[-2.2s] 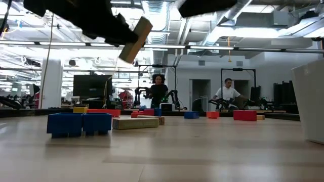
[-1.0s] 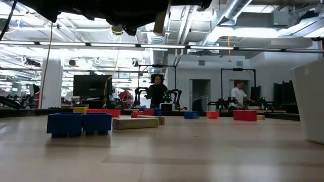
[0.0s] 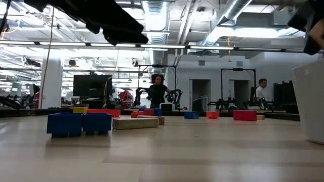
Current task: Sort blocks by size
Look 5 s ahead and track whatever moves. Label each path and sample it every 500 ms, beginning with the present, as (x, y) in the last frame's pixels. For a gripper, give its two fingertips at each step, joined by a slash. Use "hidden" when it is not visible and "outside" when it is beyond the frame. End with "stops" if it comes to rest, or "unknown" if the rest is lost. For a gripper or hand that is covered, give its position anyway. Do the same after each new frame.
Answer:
blue toy brick: (65, 125) (65, 125) (65, 125) (71, 120) (83, 117) (90, 117) (91, 118) (89, 118) (88, 118) (125, 67) (162, 17)
blue toy brick: (97, 124) (97, 124) (97, 124) (105, 123) (111, 123) stops
robot's left gripper: (147, 42)/(143, 33) (115, 61)/(102, 51) (73, 77)/(37, 66) (62, 118)/(19, 116) (73, 123)/(51, 129) (83, 94)/(60, 97) (99, 97)/(78, 98) (99, 117)/(75, 121) (91, 120)/(79, 123) (118, 82)/(113, 83) (163, 26)/(161, 23)
robot's right gripper: outside/(310, 52) (296, 32)/(285, 43) (245, 22)/(243, 29) (230, 13)/(229, 22) (234, 8)/(232, 17) (234, 9)/(232, 18) (230, 4)/(228, 14) (229, 3)/(227, 13) (230, 3)/(228, 13) (242, 41)/(243, 44) outside

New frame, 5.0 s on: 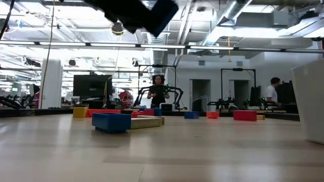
blue toy brick: (162, 17) (173, 5) (178, 2) (224, 6) (271, 9) (309, 43) (301, 54) hidden hidden hidden hidden
blue toy brick: (111, 123) (111, 123) (111, 123) (111, 123) (111, 123) (111, 123) (109, 122) (94, 118) (73, 121) (69, 122) (80, 114)
robot's left gripper: (163, 26)/(161, 23) (183, 17)/(182, 12) (188, 7)/(189, 1) (188, 7)/(189, 1) (155, 65)/(154, 60) (140, 73)/(132, 68) (127, 91)/(105, 94) (119, 127)/(92, 141) (111, 117)/(93, 125) (91, 119)/(74, 127) (82, 128)/(71, 133)
robot's right gripper: outside outside outside outside outside (308, 53)/(296, 63) (310, 35)/(292, 55) (283, 11)/(271, 32) (280, 12)/(269, 32) (276, 11)/(266, 31) (273, 11)/(263, 30)

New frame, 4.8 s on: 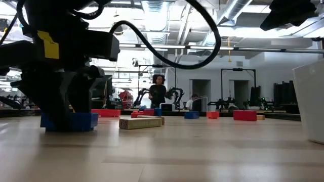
blue toy brick: (69, 122) (95, 103) (149, 32) (172, 2) (172, 0) (172, 0) (205, 1) hidden hidden hidden hidden
robot's left gripper: (84, 126)/(66, 135) (108, 106)/(101, 109) (176, 25)/(175, 19) outside outside outside (175, 25)/(174, 16) (163, 47)/(158, 39) (155, 62)/(152, 56) (148, 88)/(151, 86) (152, 123)/(159, 128)
robot's right gripper: (273, 9)/(263, 28) (267, 16)/(259, 30) outside outside outside outside outside outside/(312, 10) outside (275, 20)/(268, 28) (265, 3)/(262, 12)

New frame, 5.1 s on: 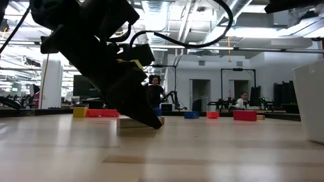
wooden block: (138, 123) (140, 123) (150, 43) hidden hidden hidden hidden hidden hidden hidden hidden
robot's left gripper: (151, 124)/(158, 130) (150, 127)/(151, 131) (167, 41)/(168, 40) outside outside outside outside outside (164, 15)/(161, 2) (148, 55)/(146, 50) (144, 74)/(139, 72)
robot's right gripper: (269, 0)/(264, 10) outside/(265, 9) outside/(263, 10) outside/(191, 11) outside/(163, 3) outside outside outside outside/(276, 16) outside outside

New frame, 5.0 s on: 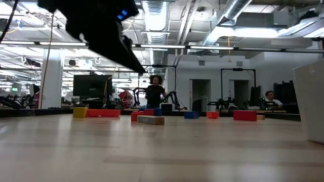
wooden block: (151, 120) (151, 120) (152, 118) (159, 105) (179, 62) (191, 12) (188, 1) hidden hidden (313, 26) hidden
robot's left gripper: (144, 74)/(139, 72) (152, 111)/(145, 115) (151, 118)/(143, 121) (149, 124)/(144, 125) (184, 68)/(184, 66) (203, 5)/(202, 1) outside outside (201, 16)/(199, 1) (188, 50)/(188, 41) (167, 47)/(164, 38)
robot's right gripper: outside (287, 30)/(277, 40) (285, 29)/(274, 39) (284, 24)/(273, 35) outside outside outside outside outside (298, 13)/(288, 26) (302, 30)/(294, 43)

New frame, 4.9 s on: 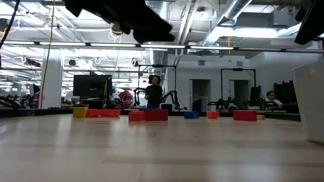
dark red block: (156, 115) (156, 115) (156, 115) (156, 115) (173, 100) (200, 60) (198, 18) (187, 2) (185, 1) (201, 3) hidden
robot's left gripper: (173, 40)/(171, 32) (155, 95)/(156, 96) (156, 100)/(162, 101) (156, 113)/(160, 116) (166, 109)/(167, 109) (204, 58)/(205, 58) (206, 15)/(207, 14) outside outside (194, 10)/(195, 5) (168, 55)/(167, 56)
robot's right gripper: (304, 30)/(296, 43) (262, 37)/(261, 42) (239, 41)/(239, 43) (252, 34)/(250, 38) (259, 31)/(257, 35) (245, 6)/(246, 12) outside outside outside outside (291, 1)/(289, 4)

